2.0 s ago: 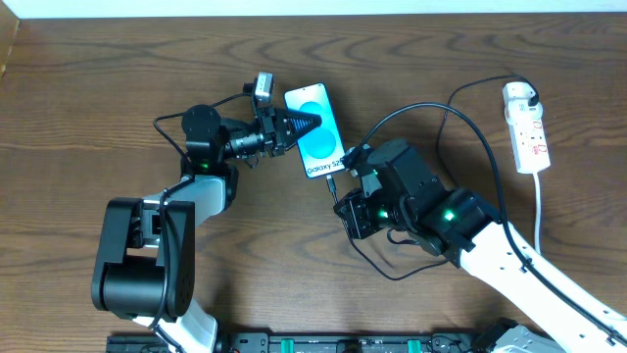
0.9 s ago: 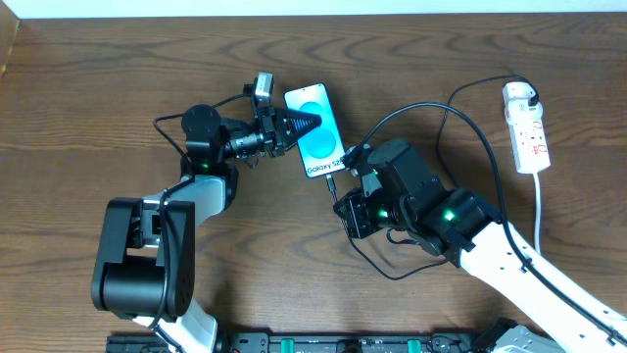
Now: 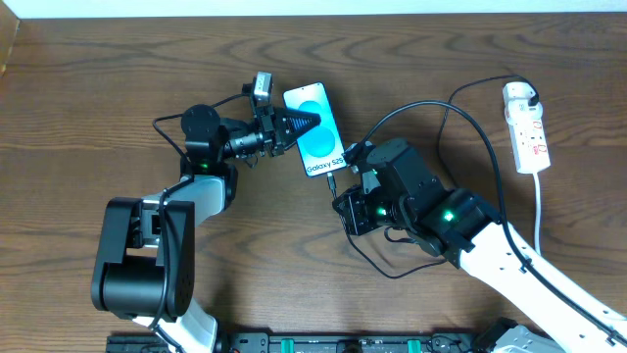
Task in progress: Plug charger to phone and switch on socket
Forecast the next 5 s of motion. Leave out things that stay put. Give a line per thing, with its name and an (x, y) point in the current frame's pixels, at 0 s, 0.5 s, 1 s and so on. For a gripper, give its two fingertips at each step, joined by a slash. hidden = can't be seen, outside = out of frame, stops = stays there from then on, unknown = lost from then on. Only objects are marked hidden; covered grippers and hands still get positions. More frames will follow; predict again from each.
blue-screen smartphone: (315, 129) (315, 129) (315, 129) (315, 130) (316, 131) (313, 123) (311, 115) stops
left gripper: (320, 119)/(318, 123) (320, 119)/(318, 123) (320, 119)/(318, 123) (320, 119)/(318, 123) (321, 121)/(319, 125) (318, 113)/(316, 117) (315, 104)/(313, 109) stops
right gripper: (332, 203)/(337, 207) (332, 203)/(337, 207) (331, 201)/(335, 204) (329, 195)/(334, 198) (333, 189)/(341, 197) (334, 183)/(341, 189) (335, 177)/(341, 180) (333, 176)/(339, 178) (331, 174)/(337, 175) (328, 171)/(334, 172) (322, 169)/(330, 167)

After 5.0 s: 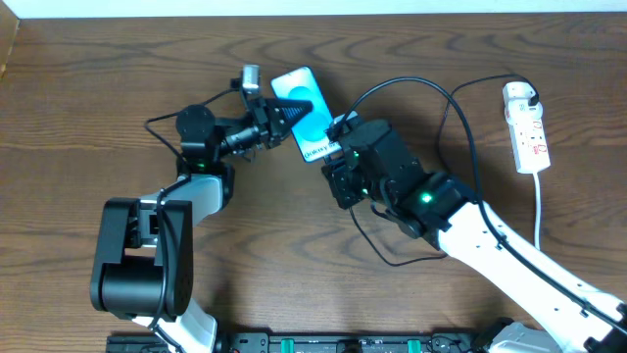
blue-screen smartphone: (307, 114) (332, 117) (370, 121) (399, 107) (386, 145) (379, 148) (374, 150) (383, 156) (383, 157) (375, 153) (372, 152)
black charger cable: (434, 177) (442, 183) (456, 186) (458, 181) (454, 192) stops
left gripper: (312, 105)/(312, 110) (339, 112)/(337, 118) (375, 113)/(373, 119) (408, 100)/(404, 104) (394, 140)/(389, 142) (386, 144)/(381, 145) (382, 145)/(377, 146) (388, 150)/(383, 151) (388, 151)/(383, 152) (381, 146)/(375, 148) (380, 143)/(370, 146)
right gripper: (322, 169)/(330, 167) (397, 176)/(416, 224) (475, 192)/(477, 253) (488, 188)/(484, 249) (469, 181)/(464, 238) (450, 172)/(443, 222) (435, 159)/(426, 205) (421, 156)/(412, 200) (408, 157)/(400, 198) (404, 157)/(397, 199) (401, 158)/(395, 200)

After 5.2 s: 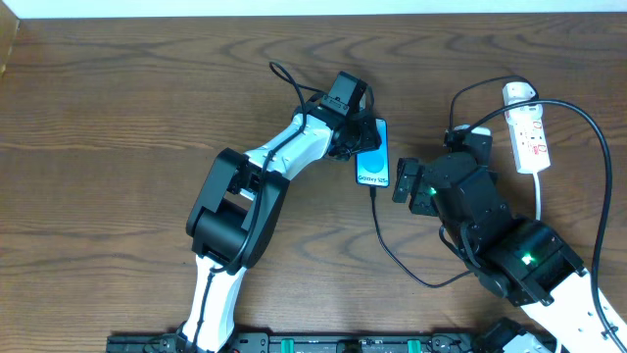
left gripper: (381, 142)/(368, 146) (383, 139)/(360, 147) (331, 131)/(305, 138) (255, 133)/(236, 139) (215, 181)/(199, 190) (197, 230)/(200, 262) (190, 246)/(206, 292) (187, 252)/(204, 298) (184, 263)/(200, 308) (180, 274)/(196, 319) (180, 289)/(192, 332)
right gripper: (401, 159)/(395, 201) (402, 161)/(396, 203) (401, 161)/(393, 202) (385, 158)/(378, 195) (366, 161)/(362, 196) (362, 164)/(359, 199) (362, 164)/(359, 199) (365, 164)/(363, 197) (375, 164)/(372, 192) (385, 165)/(382, 186) (460, 147)/(457, 158)

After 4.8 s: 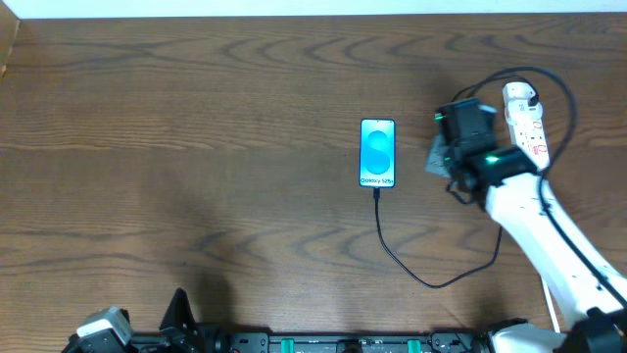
right gripper: (431, 157)/(427, 171) (503, 132)/(503, 139) (529, 130)/(531, 134) (529, 111)/(531, 115) (528, 104)/(530, 108) (528, 102)/(530, 106) (519, 108)/(521, 112) (532, 106)/(534, 110) (529, 102)/(531, 106) stops

